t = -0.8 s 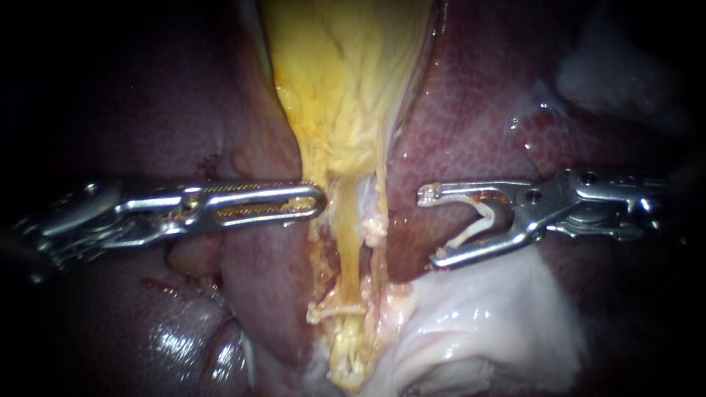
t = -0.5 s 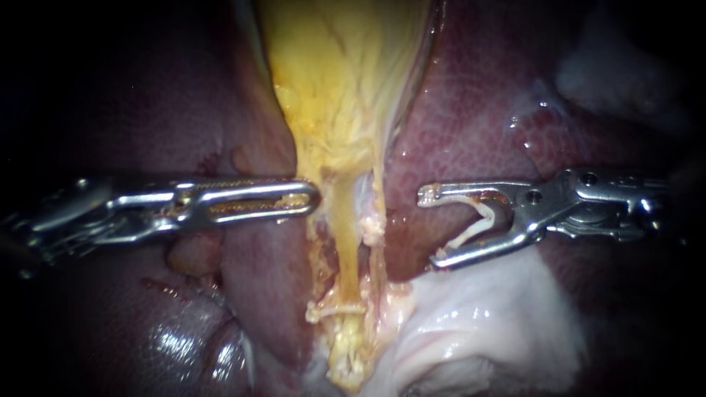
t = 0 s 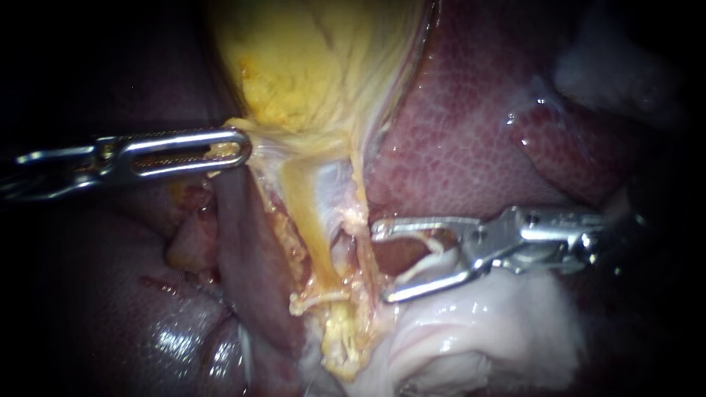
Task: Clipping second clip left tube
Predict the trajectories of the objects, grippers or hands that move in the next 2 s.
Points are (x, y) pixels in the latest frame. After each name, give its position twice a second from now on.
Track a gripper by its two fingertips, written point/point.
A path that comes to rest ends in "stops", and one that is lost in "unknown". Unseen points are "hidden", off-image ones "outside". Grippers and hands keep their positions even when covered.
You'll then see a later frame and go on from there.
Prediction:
white surgical clip: (419, 257) (374, 276) (338, 295) (318, 307) (311, 305)
right gripper: (373, 230)/(385, 297) (335, 249)/(342, 312) (300, 271)/(308, 331) (280, 294)/(290, 335) (277, 304)/(279, 319)

